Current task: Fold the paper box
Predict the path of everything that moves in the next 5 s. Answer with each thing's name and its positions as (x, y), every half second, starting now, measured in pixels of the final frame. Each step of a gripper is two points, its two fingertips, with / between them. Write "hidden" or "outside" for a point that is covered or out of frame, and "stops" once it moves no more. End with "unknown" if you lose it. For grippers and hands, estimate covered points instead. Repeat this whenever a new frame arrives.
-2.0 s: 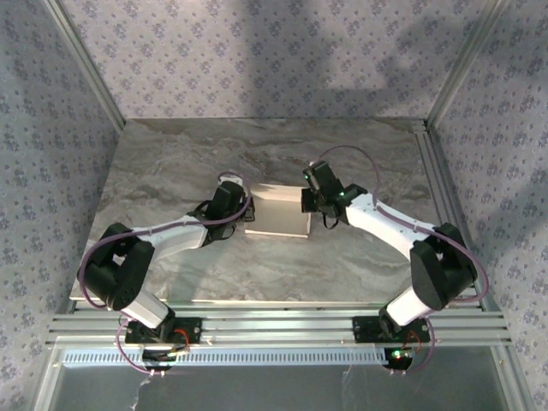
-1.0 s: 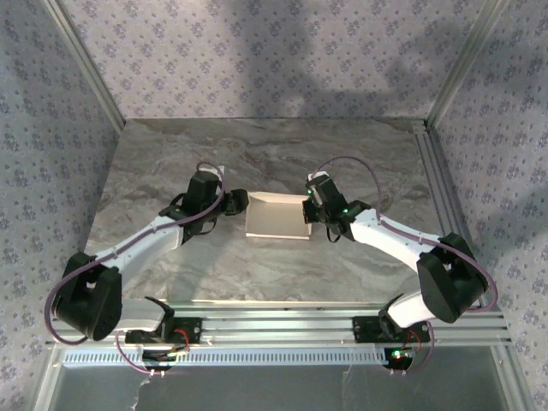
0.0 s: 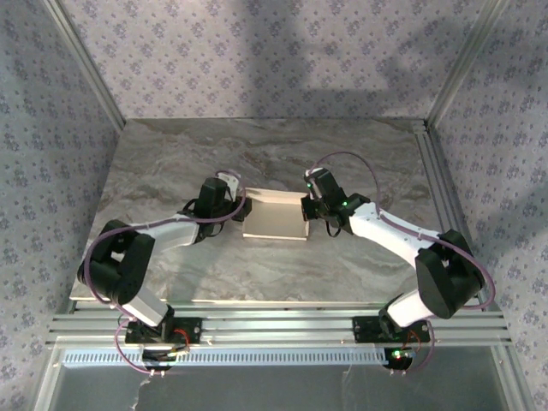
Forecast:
white paper box: (276, 214) (276, 213) (275, 214) (278, 219) (278, 219) (278, 218) (281, 217) (284, 214) stops
robot's left gripper: (243, 201)/(250, 202) (246, 200)/(248, 200) (247, 204)/(248, 204) (249, 216)/(252, 216) (240, 226)/(253, 225) (231, 222)/(243, 219) (242, 214)/(251, 211) (252, 220)/(256, 219) (248, 221)/(257, 219) stops
robot's right gripper: (310, 203)/(310, 203) (309, 202)/(310, 202) (309, 203)/(310, 203) (312, 217)/(313, 217) (315, 221)/(315, 221) (315, 223)/(316, 223) (315, 223)/(316, 223) (312, 233)/(324, 229) (327, 219)/(340, 219) (315, 206)/(326, 208) (315, 205)/(325, 207)

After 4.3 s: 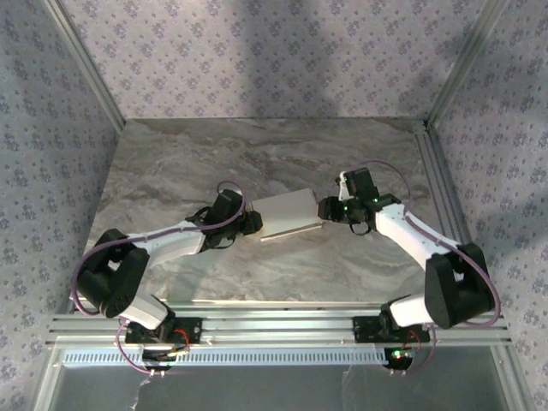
robot's left gripper: (249, 223)/(259, 221) (250, 224)/(261, 221) (249, 217)/(262, 213) (258, 221)/(269, 217) (258, 225)/(269, 221) (259, 227)/(269, 222) (262, 225)/(268, 222) (261, 225)/(265, 223) (255, 224)/(262, 223) (254, 228)/(263, 226) (260, 223)/(261, 223)
robot's right gripper: (321, 211)/(333, 213) (315, 206)/(326, 208) (317, 205)/(323, 206) (317, 206)/(322, 207) (318, 206)/(323, 207) (317, 207)/(322, 207) (318, 207)/(322, 207) (318, 210)/(321, 210) (316, 215)/(319, 215) (316, 215)/(319, 215) (318, 216)/(325, 215)

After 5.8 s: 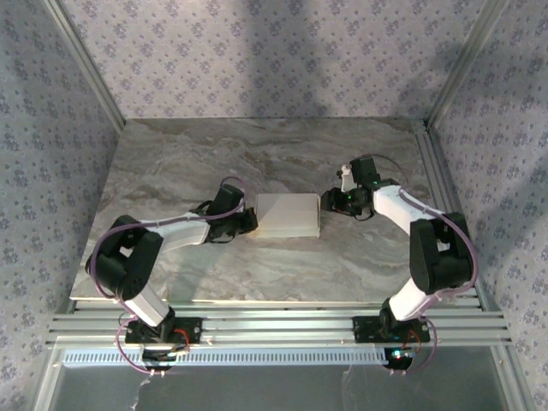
white paper box: (287, 215) (285, 215) (285, 215) (285, 212) (285, 212) (283, 209) (301, 184) (306, 186) (301, 188) stops
robot's left gripper: (255, 223)/(255, 223) (252, 223)/(252, 223) (253, 222)/(253, 222) (252, 221)/(252, 221) (252, 220)/(252, 220) (244, 222)/(250, 220) (218, 203)/(240, 204) (234, 189)/(248, 174) (262, 193)/(269, 175) (267, 187)/(269, 174) (267, 190)/(268, 187)
robot's right gripper: (322, 206)/(333, 208) (312, 212)/(323, 218) (309, 209)/(318, 216) (311, 212)/(320, 219) (305, 212)/(313, 219) (306, 210)/(309, 213) (326, 190)/(327, 195) (334, 191)/(336, 196) (329, 193)/(330, 199) (328, 195)/(329, 200) (330, 187)/(333, 200)

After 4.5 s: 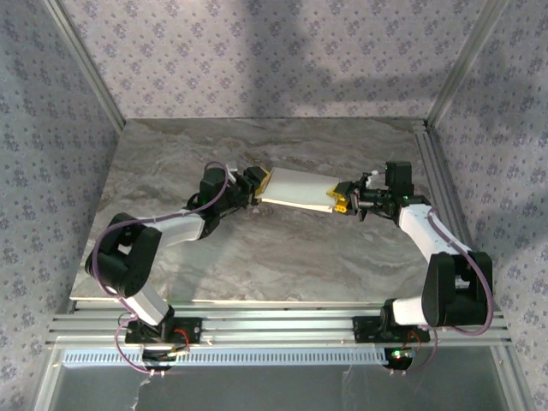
white paper box: (301, 190) (301, 190) (296, 195) (300, 196) (304, 196) (303, 195) (301, 192) (300, 191) (292, 197) (282, 209) (275, 217)
robot's left gripper: (267, 186)/(269, 174) (267, 190)/(268, 187) (260, 193)/(261, 192) (260, 196)/(260, 193) (256, 202)/(260, 187) (262, 204)/(268, 183) (272, 193)/(273, 178) (272, 190)/(272, 184) (264, 195)/(264, 188) (248, 211)/(250, 203) (242, 219)/(244, 212)
robot's right gripper: (328, 194)/(329, 200) (330, 187)/(333, 200) (326, 192)/(330, 204) (324, 192)/(328, 202) (331, 193)/(333, 200) (333, 191)/(334, 198) (331, 187)/(332, 194) (331, 186)/(332, 194) (342, 177)/(352, 183) (283, 254)/(292, 220) (280, 232)/(283, 211)

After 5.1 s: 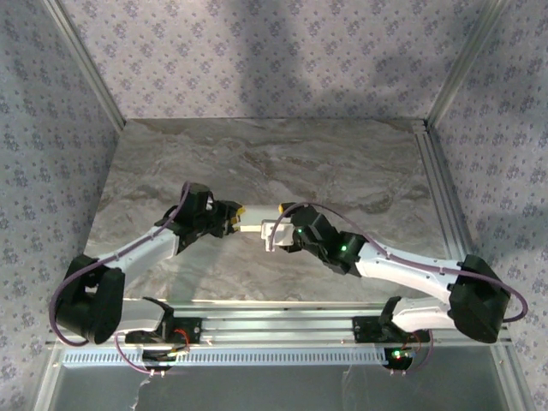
white paper box: (273, 218) (273, 218) (275, 222) (281, 231) (284, 237) stops
robot's left gripper: (242, 219)/(244, 211) (242, 218)/(243, 210) (241, 222)/(243, 207) (218, 204)/(226, 194) (235, 212)/(236, 211) (243, 214)/(243, 214) (237, 218)/(245, 218) (238, 225)/(248, 230) (241, 222)/(248, 226) (244, 223)/(248, 225) (246, 224)/(249, 225)
robot's right gripper: (279, 229)/(281, 210) (278, 239)/(280, 217) (278, 229)/(279, 221) (290, 239)/(291, 232) (288, 244)/(289, 236) stops

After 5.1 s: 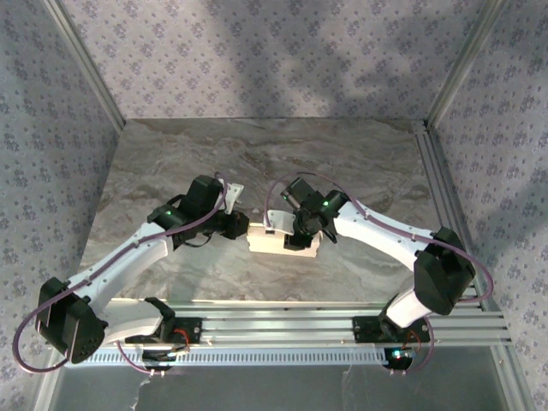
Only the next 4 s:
robot's left gripper: (247, 224)/(249, 224) (248, 225)/(248, 225) (249, 223)/(249, 223) (249, 225)/(249, 225) (250, 224)/(250, 224) (251, 230)/(251, 230) (241, 230)/(251, 232) (238, 225)/(253, 216) (244, 231)/(257, 217)

